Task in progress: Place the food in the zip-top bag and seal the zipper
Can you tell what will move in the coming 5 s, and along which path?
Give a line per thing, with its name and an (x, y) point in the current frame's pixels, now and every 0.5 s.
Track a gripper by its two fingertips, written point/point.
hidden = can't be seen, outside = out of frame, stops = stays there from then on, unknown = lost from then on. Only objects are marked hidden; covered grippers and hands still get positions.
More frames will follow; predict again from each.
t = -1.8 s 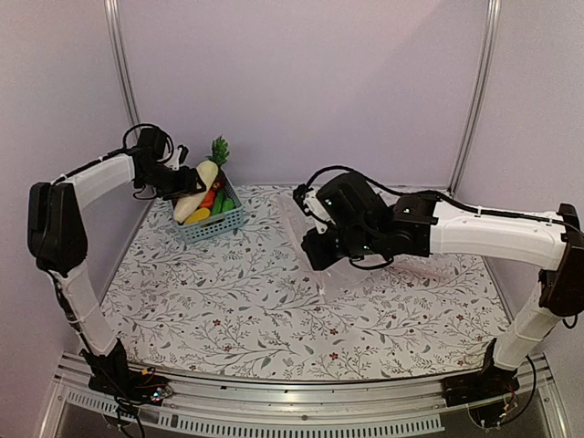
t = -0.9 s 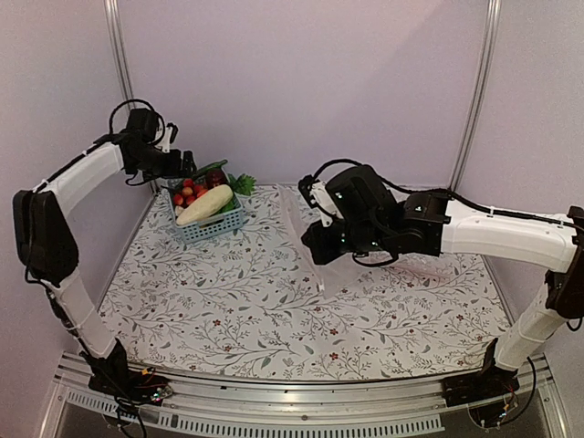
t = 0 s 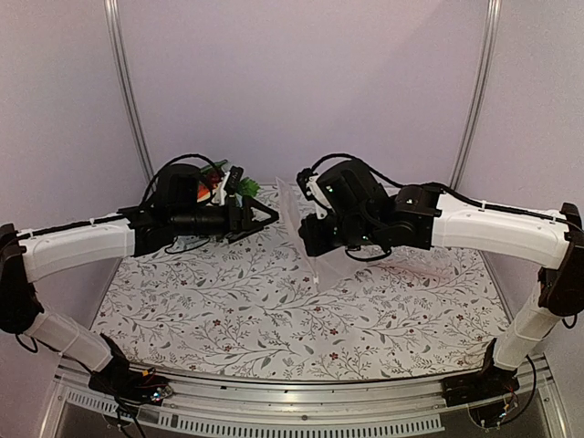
white radish with green leaves: (209, 203) (209, 203) (209, 203) (209, 203) (209, 203) (210, 203) (210, 203) (210, 203) (209, 197) (202, 170) (206, 165)
robot's left gripper: (263, 226)/(278, 217) (280, 228)/(290, 222) (283, 239)/(284, 238) (274, 254)/(275, 254) (265, 250)/(284, 249) (200, 194)/(225, 201) (196, 189)/(218, 195) (193, 196)/(215, 205) (196, 205)/(210, 212) (193, 198)/(208, 205) (186, 165)/(203, 169)
robot's right gripper: (302, 232)/(302, 232) (303, 234)/(303, 234) (311, 232)/(311, 232) (313, 218)/(313, 218) (312, 232)/(312, 232) (310, 235)/(310, 235) (307, 237)/(307, 237) (305, 238)/(305, 238) (306, 239)/(306, 239) (305, 240)/(305, 240) (312, 237)/(312, 237)

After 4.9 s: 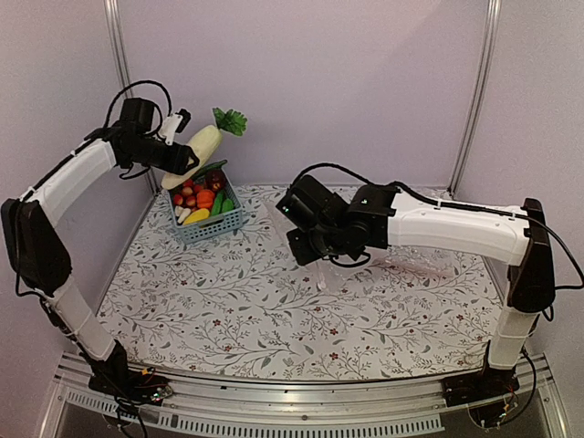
white radish with green leaves: (198, 151) (230, 203) (259, 236) (266, 246) (270, 255) (271, 261) (271, 267) (269, 267) (263, 264) (256, 264) (254, 268)
clear zip-top bag: (321, 248) (324, 243) (327, 240) (332, 244) (337, 253) (340, 267) (343, 282) (343, 287) (342, 285) (334, 283) (327, 289)
robot's left gripper: (181, 158)/(198, 164) (219, 224)/(233, 224) (245, 249)/(253, 245) (253, 258)/(262, 253) (257, 269)/(267, 263) (261, 270)/(271, 264) (264, 272)/(274, 266) (267, 271)/(277, 268) (260, 267)/(271, 269) (249, 261)/(261, 264) (248, 266)/(260, 267)
robot's right gripper: (306, 240)/(306, 240) (316, 231)/(316, 231) (313, 230)/(313, 230) (312, 226)/(312, 226) (308, 234)/(308, 234) (300, 241)/(300, 241) (287, 261)/(287, 261) (284, 271)/(284, 271) (285, 268)/(285, 268) (269, 254)/(269, 254) (262, 265)/(262, 265)

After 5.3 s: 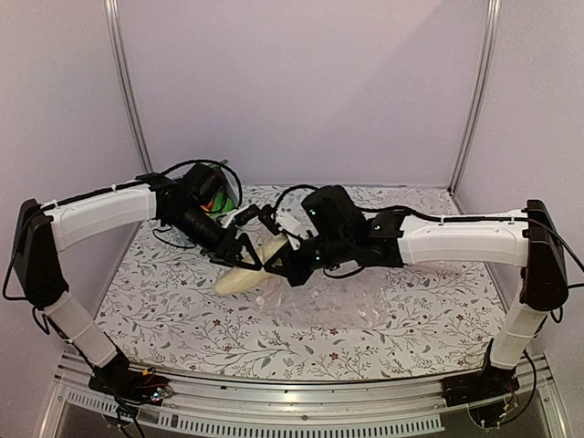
white radish with green leaves: (255, 266) (260, 265) (251, 290) (225, 300) (226, 301) (230, 296) (233, 298) (232, 301) (228, 298) (222, 291) (224, 294)
clear zip-top bag: (325, 290) (325, 291) (323, 306) (324, 280) (324, 280) (325, 281) (324, 280) (323, 280) (324, 279) (328, 276) (330, 278)
robot's left gripper: (248, 268)/(260, 268) (255, 264)/(267, 263) (260, 261)/(274, 256) (225, 267)/(245, 268) (203, 294)/(229, 299) (199, 287)/(230, 291) (188, 306)/(217, 292) (194, 301)/(220, 285) (214, 280)/(242, 270) (208, 291)/(240, 292) (214, 301)/(230, 304)
robot's right gripper: (267, 266)/(267, 266) (264, 269)/(264, 269) (268, 266)/(268, 266) (275, 260)/(275, 260) (276, 264)/(276, 264) (278, 268)/(278, 268) (277, 266)/(277, 266) (277, 266)/(277, 266) (280, 265)/(280, 265) (285, 262)/(285, 262) (289, 266)/(289, 266)

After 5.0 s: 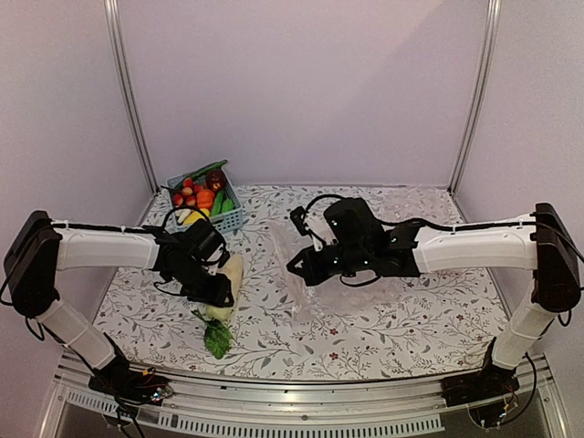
white radish with green leaves: (224, 294) (224, 246) (234, 241) (248, 258) (259, 265) (263, 270) (265, 272) (295, 290) (312, 267) (314, 244) (307, 248)
clear zip-top bag: (330, 278) (319, 245) (321, 235) (326, 241) (325, 250) (324, 268) (319, 285) (330, 296) (332, 271) (315, 241) (307, 247)
robot's left gripper: (214, 301)/(231, 304) (210, 252)/(225, 257) (232, 258)/(237, 257) (240, 283)/(245, 275) (256, 278)/(263, 267) (260, 279)/(267, 265) (261, 275)/(269, 259) (254, 274)/(268, 254) (234, 232)/(248, 219) (235, 232)/(247, 219) (254, 222)/(265, 206)
robot's right gripper: (289, 266)/(289, 266) (305, 226)/(305, 226) (319, 233)/(319, 233) (318, 232)/(318, 232) (309, 241)/(309, 241) (294, 260)/(294, 260) (283, 280)/(283, 280) (280, 273)/(280, 273) (299, 243)/(299, 243) (316, 194)/(316, 194) (309, 205)/(309, 205)

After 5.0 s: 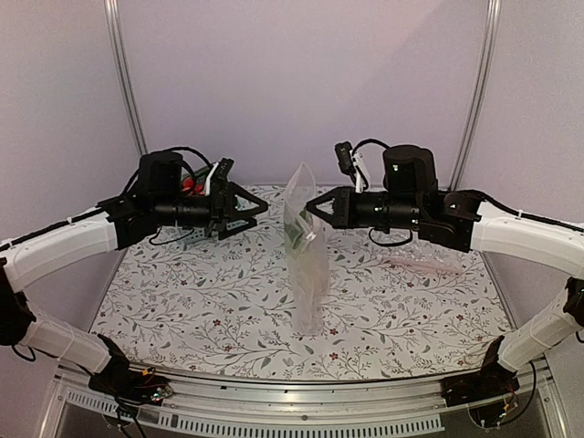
white radish with green leaves: (307, 248) (303, 255) (305, 259) (310, 267) (311, 267) (323, 261) (334, 257) (335, 263) (334, 271) stops
clear zip-top bag: (307, 248) (301, 250) (303, 250) (307, 252) (308, 251) (318, 238) (328, 228) (330, 232) (330, 235) stops
robot's left gripper: (256, 222)/(267, 207) (272, 203)/(281, 192) (274, 212)/(281, 206) (276, 211)/(285, 204) (283, 216)/(291, 211) (300, 187)/(300, 187) (294, 225)/(294, 225) (260, 217)/(279, 211) (189, 207)/(213, 198) (185, 212)/(208, 205) (192, 198)/(210, 196)
robot's right gripper: (309, 206)/(309, 206) (304, 216)/(304, 216) (304, 218)/(304, 218) (309, 218)/(309, 218) (313, 221)/(313, 221) (337, 182)/(337, 182) (348, 211)/(348, 211) (338, 212)/(338, 212) (340, 210)/(340, 210) (338, 212)/(338, 212) (334, 217)/(334, 217)

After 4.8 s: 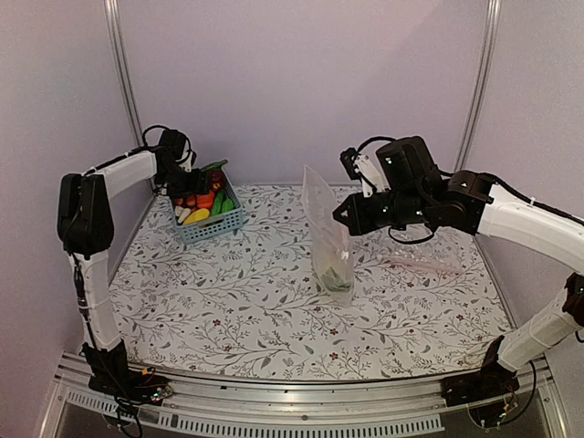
clear zip-top bag: (328, 236) (327, 238) (327, 238) (327, 238) (326, 239) (324, 240) (323, 242) (322, 244) (323, 245) (324, 249) (326, 252)
orange toy pumpkin: (205, 198) (204, 199) (204, 199) (200, 198) (182, 182) (229, 176) (281, 193) (295, 209) (299, 218) (321, 245) (329, 263)
dark red apple: (215, 179) (215, 179) (215, 179) (214, 182) (206, 192) hidden hidden hidden hidden hidden hidden
robot's left gripper: (188, 195)/(208, 192) (195, 199)/(213, 196) (196, 201)/(211, 199) (190, 198)/(204, 196) (172, 183)/(186, 178) (218, 177)/(226, 170) (272, 195)/(278, 189) (287, 209)/(297, 204) (287, 221)/(299, 217) (300, 220)/(320, 215) (294, 219)/(317, 216)
robot's right gripper: (336, 215)/(336, 215) (332, 220)/(332, 220) (331, 220)/(331, 220) (331, 221)/(331, 221) (330, 222)/(330, 222) (327, 225)/(327, 225) (318, 224)/(318, 224) stops

